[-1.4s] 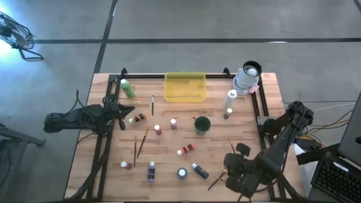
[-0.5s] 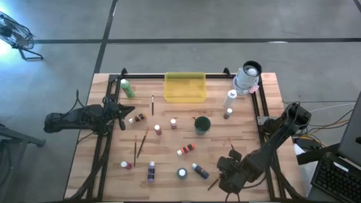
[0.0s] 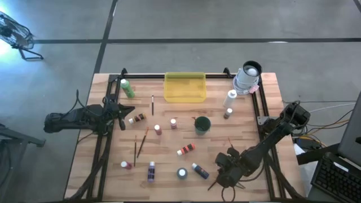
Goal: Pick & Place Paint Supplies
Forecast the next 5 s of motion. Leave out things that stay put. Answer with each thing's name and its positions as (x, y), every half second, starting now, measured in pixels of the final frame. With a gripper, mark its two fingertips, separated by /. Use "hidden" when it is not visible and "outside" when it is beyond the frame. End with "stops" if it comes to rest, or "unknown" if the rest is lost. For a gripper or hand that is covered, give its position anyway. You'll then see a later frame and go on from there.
thin dark paintbrush: (235, 176) (235, 176) (235, 176) (232, 169) (226, 150) (220, 131) (213, 116) (206, 107) (202, 112) (200, 116) (198, 120)
robot's right gripper: (218, 171)/(220, 166) (219, 170)/(221, 166) (220, 168)/(220, 167) (221, 168)/(221, 168) (221, 156)/(221, 156) (213, 129)/(213, 129) (210, 102)/(210, 102) (202, 99)/(202, 99) (197, 105)/(197, 105) (194, 110)/(194, 109) (193, 114)/(193, 114)

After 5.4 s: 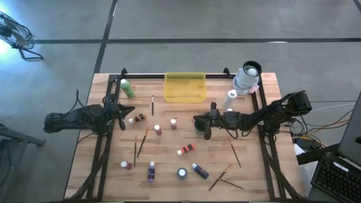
robot's right gripper: (193, 117)/(193, 117) (193, 118)/(193, 116) (194, 114)/(196, 109) (212, 96)/(216, 90) (242, 98)/(247, 93) (232, 100)/(239, 97) (229, 100)/(237, 96) (230, 99)/(238, 95) (230, 98)/(237, 94) (228, 96)/(236, 93) (228, 94)/(235, 91)

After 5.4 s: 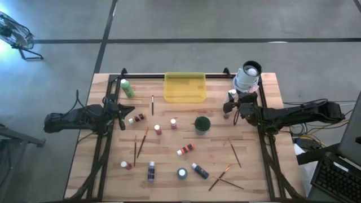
large white paint bottle: (230, 99) (230, 98) (229, 98) (226, 91) (217, 81) (205, 73) (202, 72) (200, 73) stops
robot's right gripper: (228, 92)/(235, 90) (228, 92)/(234, 90) (229, 91)/(232, 90) (225, 84)/(229, 82) (215, 74)/(219, 72) (203, 65)/(206, 63) (194, 63)/(196, 60) (195, 65)/(197, 62) (195, 67)/(197, 65) stops

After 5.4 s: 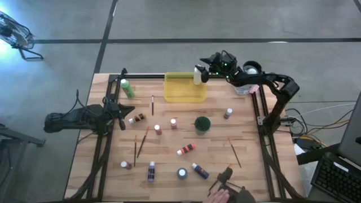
robot's right gripper: (195, 65)/(199, 59) (206, 54)/(209, 49) (224, 76)/(226, 73) (226, 105)/(226, 105) (221, 125)/(221, 125) (210, 145)/(210, 145) (214, 154)/(214, 154) (214, 171)/(215, 167) (214, 181)/(217, 173) (213, 181)/(218, 172) (212, 178)/(217, 168)

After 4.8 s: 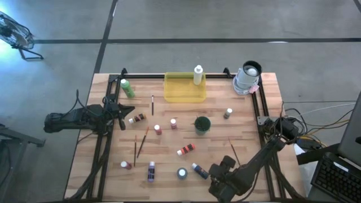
thin brown paintbrush: hidden hidden hidden hidden hidden hidden (221, 136) (210, 125) (202, 117) stops
robot's right gripper: (211, 179)/(216, 169) (211, 179)/(216, 169) (212, 178)/(216, 171) (212, 178)/(215, 172) (215, 176)/(215, 176) (220, 161)/(220, 161) (216, 126)/(216, 126) (210, 112)/(210, 112) (195, 108)/(195, 108) (198, 108)/(198, 108) (198, 110)/(198, 110)

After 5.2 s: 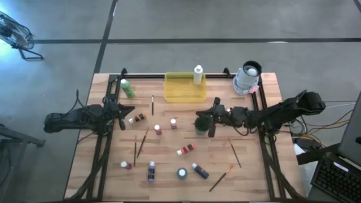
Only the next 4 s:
robot's right gripper: (195, 113)/(195, 113) (192, 115)/(192, 115) (193, 117)/(193, 116) (194, 118)/(194, 118) (194, 118)/(194, 114) (208, 104)/(209, 99) (217, 101)/(218, 98) (224, 104)/(225, 101) (231, 120)/(232, 118)

